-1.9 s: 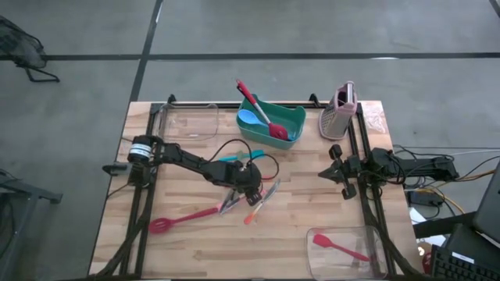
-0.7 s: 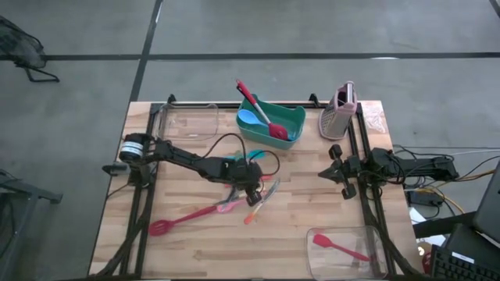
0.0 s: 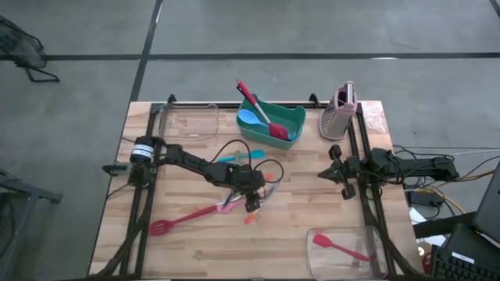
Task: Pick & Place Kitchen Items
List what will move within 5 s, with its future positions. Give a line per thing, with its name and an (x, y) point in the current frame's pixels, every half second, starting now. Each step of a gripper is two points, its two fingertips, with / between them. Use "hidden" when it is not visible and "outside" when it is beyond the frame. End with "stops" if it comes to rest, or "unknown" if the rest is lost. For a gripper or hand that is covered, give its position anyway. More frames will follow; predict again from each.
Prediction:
cream-handled knife: (237, 197) (237, 197) (234, 188) hidden hidden hidden (192, 130) stops
robot's left gripper: (260, 188)/(262, 197) (260, 193)/(261, 195) (263, 190)/(263, 192) (237, 147)/(238, 149) (209, 117)/(211, 119) (207, 118)/(208, 121) (210, 116)/(213, 121) (242, 159)/(242, 166) (250, 185)/(250, 192) (252, 189)/(251, 196) (251, 180)/(252, 186)

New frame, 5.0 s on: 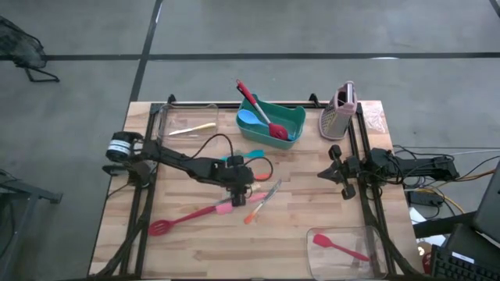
yellow-handled knife: (236, 187) (236, 187) (237, 187) hidden hidden hidden hidden (194, 133) stops
robot's left gripper: (251, 180)/(252, 186) (250, 185)/(250, 191) (250, 190)/(250, 193) (252, 192)/(252, 195) (247, 178)/(248, 181) (224, 138)/(225, 141) (199, 115)/(201, 118) (199, 119)/(202, 123) (205, 118)/(209, 122) (238, 145)/(242, 149) (239, 155)/(247, 162)

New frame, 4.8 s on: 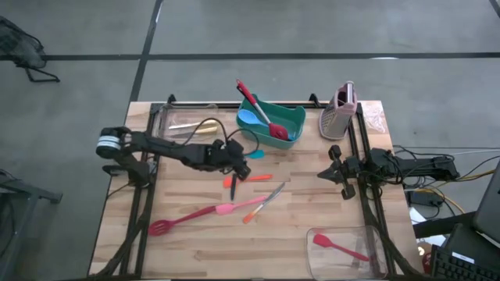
dark green-handled knife: (235, 176) (235, 176) (235, 176) (234, 176) (234, 176) (224, 174) (219, 173) hidden hidden hidden hidden
robot's left gripper: (240, 153)/(247, 160) (236, 158)/(245, 165) (232, 158)/(241, 164) (233, 158)/(241, 164) (235, 160)/(241, 165) (238, 163)/(239, 163) (231, 155)/(232, 156) (211, 129)/(212, 130) (197, 115)/(198, 117) (196, 118)/(198, 120) (199, 116)/(203, 120)

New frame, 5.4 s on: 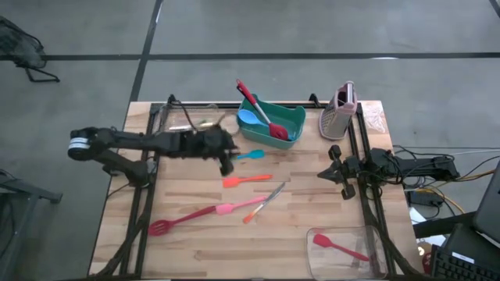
orange-handled knife: (264, 203) (264, 203) (264, 203) (265, 204) (265, 205) (266, 207) (266, 208) (266, 208) (266, 208) (271, 216) (271, 216)
robot's left gripper: (237, 144)/(239, 149) (255, 182)/(257, 192) (257, 191)/(259, 202) (256, 196)/(257, 203) (256, 203)/(256, 204) (256, 208)/(256, 209) (261, 196)/(262, 201) (258, 200)/(259, 206) (258, 207)/(258, 207) (261, 205)/(261, 208) (256, 194)/(257, 199)

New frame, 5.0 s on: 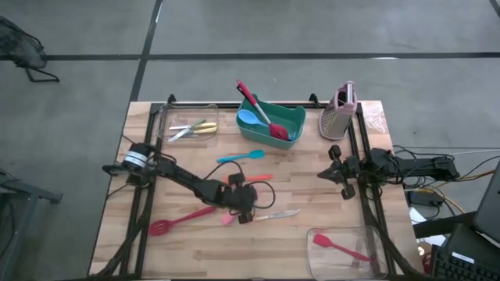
pink spatula: (239, 211) (238, 208) (235, 202) (233, 202) (228, 202) (226, 203) (223, 203) (217, 201) (203, 193) hidden (195, 125)
robot's left gripper: (256, 194)/(257, 199) (250, 188)/(252, 193) (247, 193)/(248, 195) (248, 191)/(248, 192) (234, 188)/(236, 192) (220, 201)/(226, 213) (218, 204)/(221, 212) (222, 204)/(222, 205) (200, 160)/(200, 161) (183, 131)/(184, 132) (184, 128)/(186, 131)

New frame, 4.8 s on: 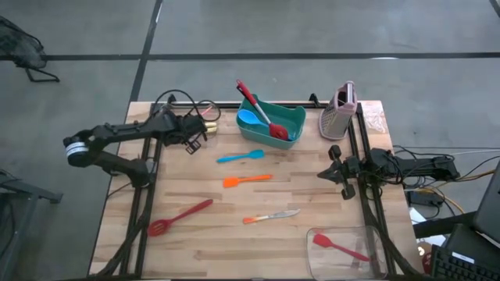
pink spatula: (195, 123) (195, 130) (195, 132) (195, 133) (195, 133) (195, 132) (194, 132) (191, 131) (189, 131) stops
robot's left gripper: (184, 129)/(185, 130) (184, 125)/(189, 131) (202, 129)/(207, 135) (200, 124)/(206, 129) (198, 120)/(204, 123) (196, 124)/(202, 128) (198, 126)/(201, 128) (196, 124)/(199, 126) (194, 123)/(196, 125) (188, 123)/(191, 125) (180, 130)/(184, 134)

